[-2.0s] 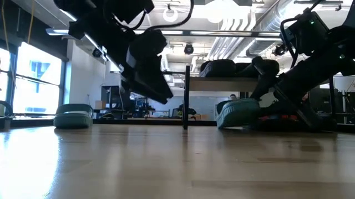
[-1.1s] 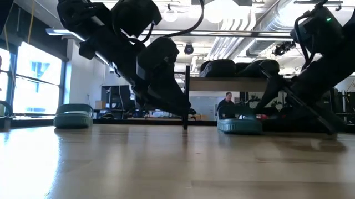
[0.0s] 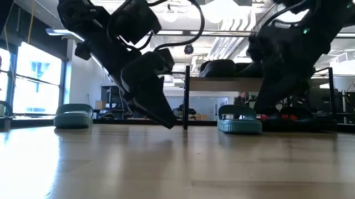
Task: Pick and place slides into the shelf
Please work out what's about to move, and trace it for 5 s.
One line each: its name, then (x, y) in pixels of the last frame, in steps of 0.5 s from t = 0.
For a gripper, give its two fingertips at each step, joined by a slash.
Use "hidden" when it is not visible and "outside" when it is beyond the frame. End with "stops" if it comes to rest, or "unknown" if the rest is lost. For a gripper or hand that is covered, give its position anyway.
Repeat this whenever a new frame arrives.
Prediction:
robot's left gripper: (173, 127)/(177, 125) (171, 130)/(173, 127) (169, 131)/(172, 129) (166, 133)/(168, 132) (166, 134)/(168, 132) (139, 116)/(140, 118) (80, 88)/(80, 94) (66, 102)/(66, 109) (75, 102)/(75, 114) (67, 114)/(68, 128) (67, 115)/(68, 130)
robot's right gripper: (258, 113)/(258, 114) (234, 135)/(234, 135) (230, 133)/(230, 133) (231, 132)/(231, 132) (232, 134)/(232, 134) (220, 103)/(220, 103) (228, 48)/(228, 48) (237, 47)/(237, 47) stops

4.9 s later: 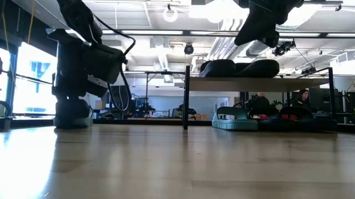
green slide sandal: (74, 117) (74, 117) (74, 116) (92, 102) (105, 67) (154, 71) (194, 74) (197, 80) (198, 85) (202, 90) (215, 92)
robot's left gripper: (66, 115)/(68, 130) (73, 120)/(73, 131) (75, 123)/(75, 125) (89, 91)/(88, 93) (86, 25)/(83, 23) (148, 18)/(147, 16) (186, 45)/(186, 45) (194, 51)/(194, 52) (189, 67)/(190, 69) (201, 65)/(202, 66) (221, 72)/(223, 73)
robot's right gripper: (238, 46)/(238, 46) (237, 47)/(237, 47) (236, 47)/(236, 47) (234, 46)/(234, 46) (248, 20)/(248, 20) (255, 17)/(255, 17) (258, 21)/(258, 21) (264, 24)/(264, 24) (298, 35)/(298, 35) (290, 59)/(290, 59) (279, 59)/(286, 72)

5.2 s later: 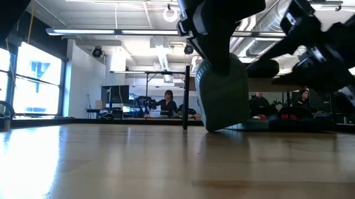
green slide sandal: (222, 93) (224, 94) (225, 94) (227, 94) (229, 93) (231, 90) (223, 91) (218, 89) (218, 103) (210, 102) (207, 100)
robot's left gripper: (223, 75)/(225, 76) (225, 80)/(227, 81) (230, 80)/(232, 81) (228, 82)/(235, 84) (202, 30)/(206, 25) (165, 21)/(165, 20) (164, 10)/(164, 10) (166, 10)/(166, 10) (171, 8)/(171, 8) (169, 21)/(169, 21) (169, 33)/(169, 33)
robot's right gripper: (262, 65)/(274, 85) (239, 71)/(247, 90) (233, 70)/(241, 88) (236, 85)/(238, 90) (241, 85)/(243, 89) (248, 82)/(250, 87) (241, 86)/(242, 90) (239, 83)/(240, 88) (229, 94)/(229, 98) (220, 93)/(221, 97) (216, 92)/(216, 95)

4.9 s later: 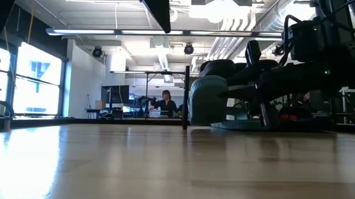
robot's left gripper: (169, 33)/(169, 33) (171, 33)/(171, 33) (164, 72)/(164, 72) (173, 62)/(173, 62) (166, 72)/(167, 72) (175, 95)/(183, 78) (192, 102)/(200, 82) (193, 96)/(197, 84) (197, 97)/(203, 82) (199, 95)/(203, 88) (199, 94)/(201, 90)
robot's right gripper: (218, 93)/(218, 96) (211, 88)/(211, 91) (212, 93)/(212, 96) (212, 94)/(213, 97) (212, 92)/(212, 95) (212, 91)/(213, 95) (212, 92)/(213, 96) (212, 92)/(213, 96) (213, 94)/(213, 97) (213, 95)/(213, 98) (213, 91)/(215, 102)

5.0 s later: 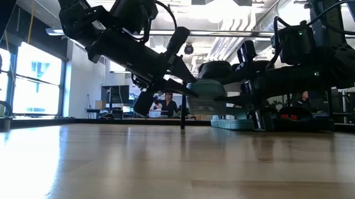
green slide sandal: (206, 98) (204, 102) (207, 107) (210, 112) (210, 107) (206, 107) (205, 109) (206, 113) (211, 115) (209, 116) (208, 117)
robot's left gripper: (199, 94)/(201, 90) (194, 100)/(196, 97) (201, 105)/(204, 102) (212, 112)/(214, 109) (205, 110)/(208, 108) (201, 111)/(203, 109) (199, 112)/(201, 110) (199, 114)/(201, 112) (211, 119)/(213, 117) (207, 123)/(216, 116) (204, 125)/(220, 115)
robot's right gripper: (213, 91)/(215, 102) (229, 68)/(233, 91) (262, 69)/(271, 99) (278, 75)/(288, 108) (283, 80)/(295, 113) (284, 82)/(296, 115) (284, 84)/(296, 117) (283, 84)/(294, 117) (279, 83)/(290, 115) stops

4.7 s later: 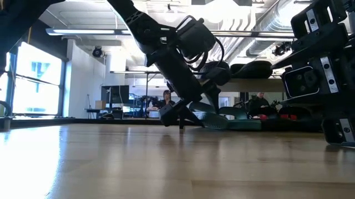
robot's left gripper: (206, 125)/(218, 115) (203, 129)/(222, 118) (205, 127)/(226, 112) (219, 109)/(239, 87) (195, 36)/(199, 23) (151, 88)/(152, 87) (160, 104)/(160, 104) (174, 110)/(174, 110) (172, 115)/(172, 115) (176, 116)/(176, 116) (179, 117)/(179, 117)
robot's right gripper: (278, 83)/(289, 115) (278, 83)/(288, 115) (277, 83)/(286, 115) (277, 84)/(286, 116) (281, 82)/(290, 115) (249, 88)/(250, 101) (210, 111)/(210, 111) (219, 104)/(219, 104) (228, 121)/(228, 121) (215, 121)/(215, 121) (211, 120)/(211, 120)

